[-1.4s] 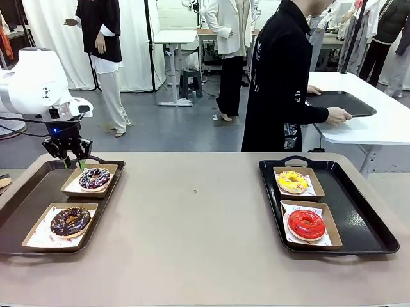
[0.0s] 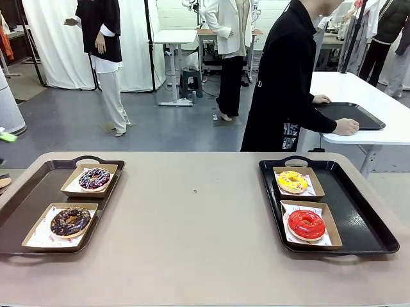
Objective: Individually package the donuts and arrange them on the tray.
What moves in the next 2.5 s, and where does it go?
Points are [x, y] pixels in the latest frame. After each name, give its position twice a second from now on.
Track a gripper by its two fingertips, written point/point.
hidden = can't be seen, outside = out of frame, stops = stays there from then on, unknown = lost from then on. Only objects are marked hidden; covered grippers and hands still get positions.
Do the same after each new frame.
robot's left gripper: [15, 142]/[5, 163] outside outside stops

